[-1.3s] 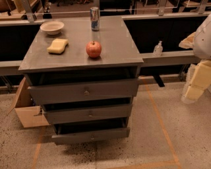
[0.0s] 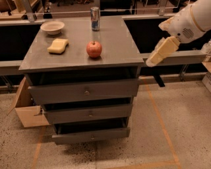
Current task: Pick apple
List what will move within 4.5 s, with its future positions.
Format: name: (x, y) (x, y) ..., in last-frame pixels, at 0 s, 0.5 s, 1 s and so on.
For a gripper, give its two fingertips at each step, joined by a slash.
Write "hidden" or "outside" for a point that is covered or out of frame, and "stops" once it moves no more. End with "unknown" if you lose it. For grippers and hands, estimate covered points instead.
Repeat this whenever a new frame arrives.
red apple: (94, 50) (94, 50) (94, 50) (94, 50) (94, 50) (94, 50) (94, 50) (94, 50) (93, 49) (89, 43)
robot gripper: (149, 64)/(160, 26) (138, 60)/(150, 25) (127, 57)/(140, 24) (118, 56)/(132, 25) (110, 57)/(125, 29) (101, 58)/(116, 30) (93, 58)/(107, 31) (89, 59)/(101, 37) (87, 57)/(95, 42) (84, 50)/(90, 35)

